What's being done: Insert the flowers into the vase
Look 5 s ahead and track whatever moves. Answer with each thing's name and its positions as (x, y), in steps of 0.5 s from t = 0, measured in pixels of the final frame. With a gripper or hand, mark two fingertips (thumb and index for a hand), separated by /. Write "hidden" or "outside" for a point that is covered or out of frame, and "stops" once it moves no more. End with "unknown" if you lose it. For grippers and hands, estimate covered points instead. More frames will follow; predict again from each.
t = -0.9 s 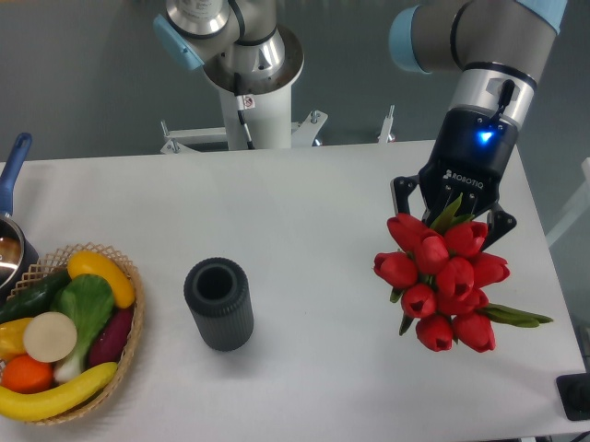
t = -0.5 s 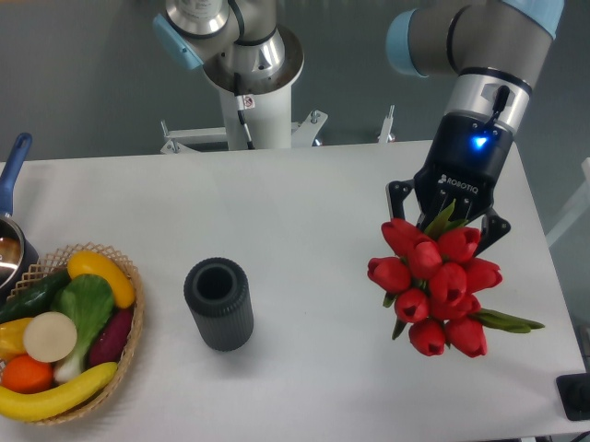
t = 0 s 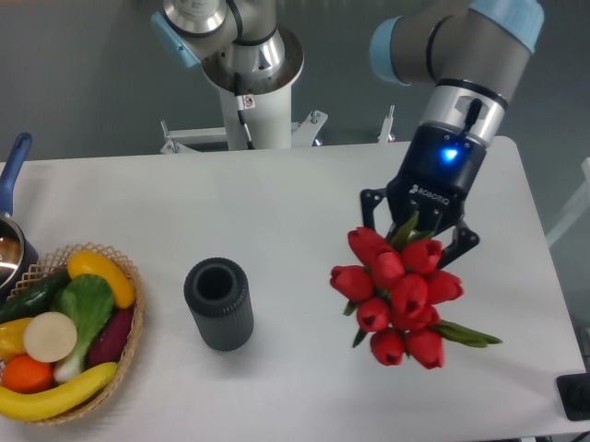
red tulip bouquet: (400, 295) (300, 298) (226, 259) (196, 221) (179, 199) (180, 199) (182, 206) (184, 215) (188, 227) (195, 243) (199, 255)
gripper: (393, 298)/(375, 290) (311, 304)/(294, 294) (221, 266)/(207, 250) (187, 234)/(176, 218) (183, 233)/(173, 219) (182, 235)/(174, 221) (187, 239)/(179, 226) (188, 245)/(179, 232) (189, 254)/(181, 241) (200, 266)/(192, 254) (205, 276)/(197, 264)

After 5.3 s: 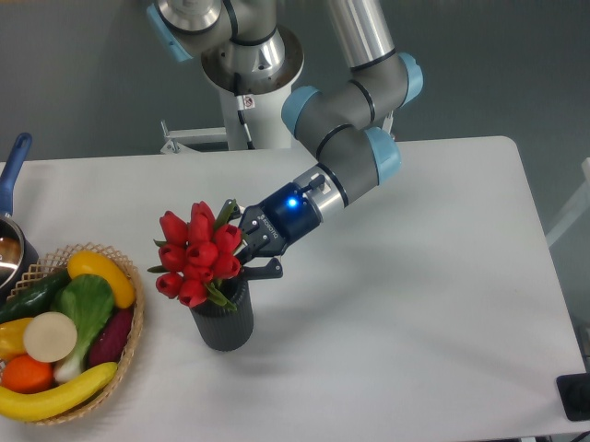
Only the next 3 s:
red tulip bouquet: (200, 260) (200, 263) (201, 264) (195, 272) stops
human hand: outside outside outside outside outside (189, 366)/(256, 330) (193, 333)/(255, 308)
gripper: (206, 280)/(198, 268) (207, 284)/(199, 272) (235, 296)/(202, 250) (245, 293)/(210, 249) (313, 275)/(271, 240) (420, 225)/(366, 207) (483, 177)/(423, 169)

